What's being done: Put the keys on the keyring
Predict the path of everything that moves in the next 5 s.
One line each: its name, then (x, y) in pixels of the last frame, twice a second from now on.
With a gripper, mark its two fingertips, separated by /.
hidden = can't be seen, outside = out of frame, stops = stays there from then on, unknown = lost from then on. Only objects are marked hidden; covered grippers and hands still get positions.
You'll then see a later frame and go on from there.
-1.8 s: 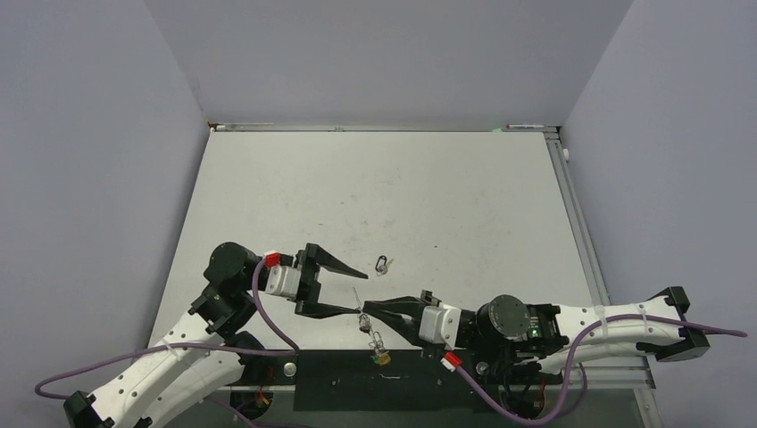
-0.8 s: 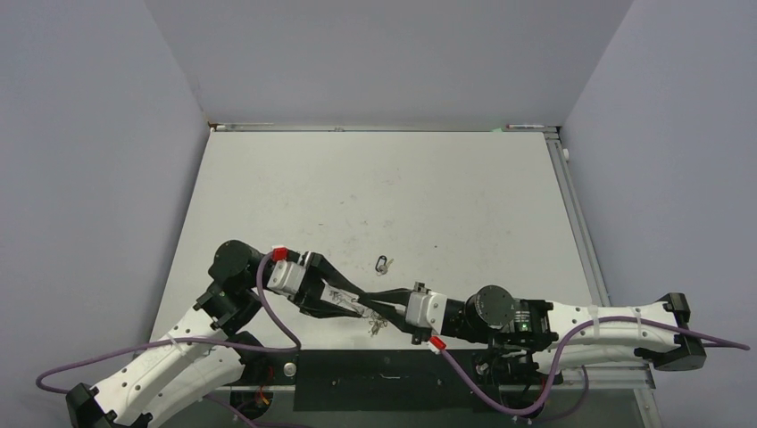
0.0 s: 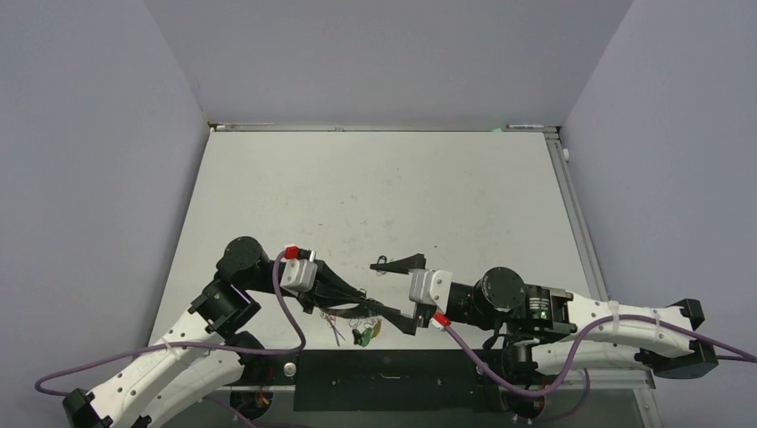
large metal keyring plate with tagged keys: (352, 312) (344, 316) (347, 314) (347, 315) (356, 314) (367, 309) (360, 303) (353, 296) (350, 292) (349, 285) (357, 267)
robot's left gripper: (365, 296)/(365, 300) (363, 304)/(363, 307) (362, 306)/(361, 310) (361, 308)/(361, 312) (357, 288)/(356, 318) (344, 267)/(348, 287) (344, 268)/(346, 282) (342, 271)/(343, 282) (343, 272)/(344, 286) (338, 257)/(342, 274) (331, 243)/(341, 270)
robot's right gripper: (362, 301)/(369, 267) (356, 299)/(357, 280) (361, 299)/(360, 286) (358, 305)/(357, 300) (364, 305)/(363, 300) (367, 289)/(367, 284) (355, 280)/(355, 275) (348, 280)/(348, 275) (342, 277)/(342, 272) (347, 264)/(348, 260) (369, 239)/(371, 236)

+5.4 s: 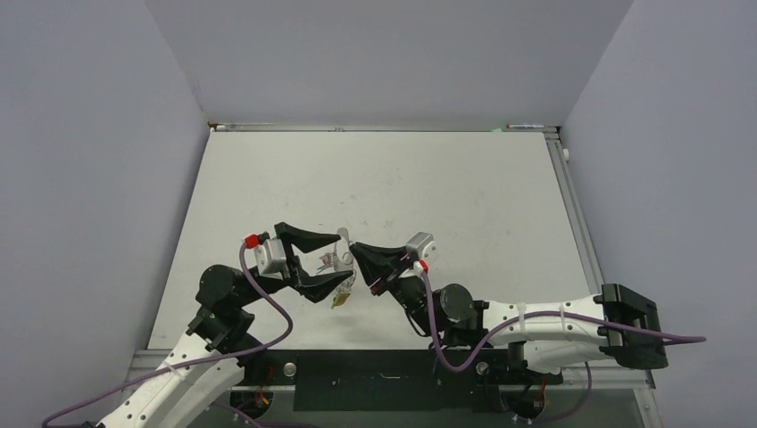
large metal keyring plate with tagged keys: (343, 262) (356, 257) (369, 252) (367, 249) (357, 249) (352, 249) (357, 255) (368, 271) (364, 291) (354, 298) (352, 294)
robot's left gripper: (340, 236)/(352, 269) (341, 236)/(354, 267) (343, 242)/(345, 248) (344, 246)/(346, 250) (343, 242)/(345, 246) (340, 239)/(342, 242) (341, 243)/(344, 250) (332, 252)/(337, 272) (341, 269)/(341, 280) (344, 273)/(344, 281) (346, 277)/(346, 285)
robot's right gripper: (351, 245)/(354, 243) (344, 243)/(347, 241) (346, 244)/(350, 242) (353, 237)/(357, 235) (356, 231)/(359, 229) (344, 224)/(348, 222) (350, 236)/(353, 234) (367, 250)/(369, 246) (365, 271)/(366, 266) (353, 281)/(354, 276) (348, 278)/(349, 274)

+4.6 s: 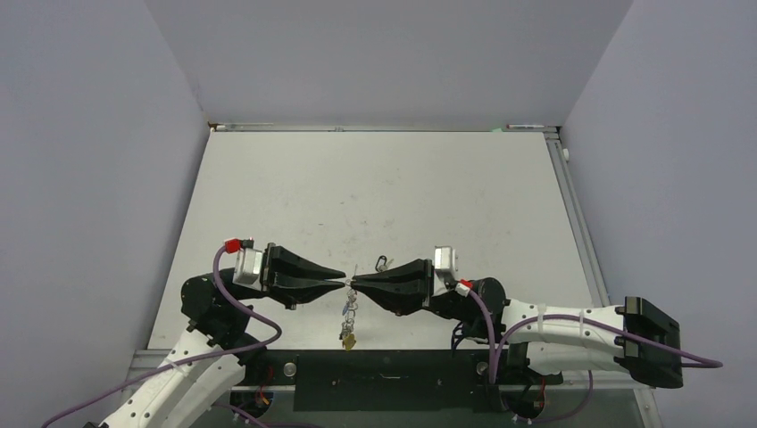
large metal keyring plate with tagged keys: (351, 300) (352, 292) (352, 290) (352, 289) (349, 287) (342, 299) (335, 310) (331, 316) stops
robot's left gripper: (344, 273)/(344, 281) (347, 277)/(346, 285) (346, 279)/(346, 282) (345, 277)/(345, 281) (347, 265)/(348, 268) (335, 255)/(337, 257) (323, 245)/(325, 247) (295, 230)/(308, 235) stops
robot's right gripper: (352, 281)/(353, 276) (346, 279)/(347, 274) (344, 280)/(345, 275) (342, 280)/(343, 275) (341, 289)/(344, 264) (366, 236)/(384, 222) (362, 261)/(379, 250) (331, 318)/(348, 303) (333, 351)/(344, 340) (338, 346)/(342, 342) (352, 339)/(354, 336)

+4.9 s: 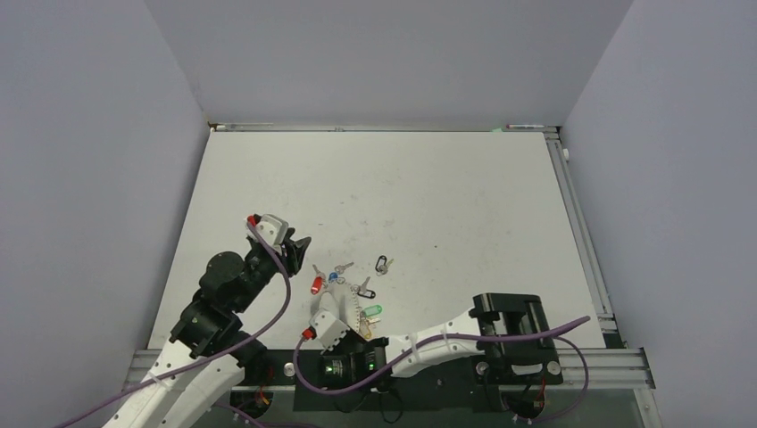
large metal keyring plate with tagged keys: (334, 316) (345, 321) (357, 327) (356, 328) (353, 328) (355, 328) (354, 326) (349, 319) (344, 313) (336, 311) (328, 311)
robot's left gripper: (294, 229)/(309, 237) (311, 239)/(323, 254) (335, 269)/(340, 289) (348, 291)/(348, 306) (355, 301)/(354, 311) (357, 305)/(356, 312) (356, 303)/(356, 306) (346, 289)/(346, 292) (342, 284)/(342, 288) (336, 281)/(336, 284) (333, 281)/(332, 285)
robot's right gripper: (348, 343)/(351, 340) (356, 309)/(358, 305) (363, 312)/(364, 308) (360, 313)/(360, 308) (358, 314)/(358, 309) (357, 314)/(358, 310) (356, 313)/(357, 307) (363, 307)/(370, 272) (362, 307)/(366, 284) (347, 303)/(351, 284) (337, 291)/(340, 278)

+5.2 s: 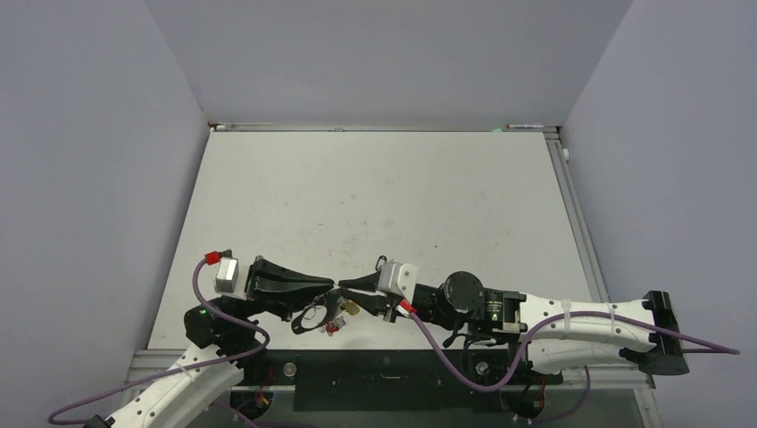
large metal keyring plate with tagged keys: (319, 311) (309, 316) (295, 325) (319, 344) (341, 361) stops
robot's left gripper: (332, 279)/(332, 283) (332, 278)/(332, 281) (332, 274)/(332, 277) (332, 268)/(333, 274) (305, 237)/(321, 269) (280, 228)/(308, 242) (273, 228)/(303, 240) stops
robot's right gripper: (337, 289)/(339, 281) (332, 294)/(334, 283) (319, 300)/(320, 294) (322, 299)/(322, 294) (333, 292)/(334, 287) (361, 304)/(384, 291) (378, 339)/(395, 330) (373, 351)/(386, 341) (374, 369)/(388, 359) (375, 365)/(386, 359) (377, 365)/(380, 364)

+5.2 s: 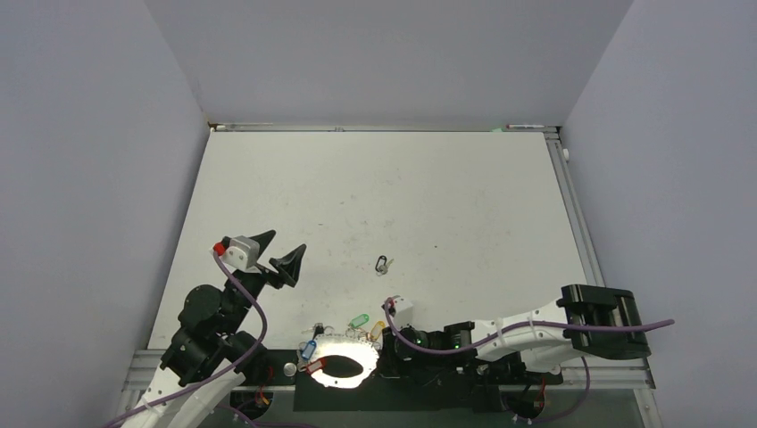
large metal keyring plate with tagged keys: (342, 361) (342, 322) (356, 298) (361, 290) (363, 290) (362, 290) (359, 296) (356, 295) (351, 313) (353, 312) (350, 324)
robot's left gripper: (274, 231)/(303, 244) (290, 232)/(316, 254) (325, 243)/(341, 282) (362, 268)/(363, 302) (370, 269)/(372, 290) (373, 273)/(374, 284) (373, 276)/(373, 286) (366, 278)/(366, 287) (365, 293)/(364, 303) (368, 305)/(367, 313) (365, 315)/(363, 323)
robot's right gripper: (378, 364)/(380, 363) (353, 308)/(357, 307) (367, 277)/(371, 276) (373, 273)/(376, 273) (374, 275)/(378, 275) (370, 277)/(373, 278) (361, 275)/(378, 277) (379, 258)/(398, 246) (372, 306)/(376, 277) (364, 311)/(360, 288) (362, 316)/(355, 297)

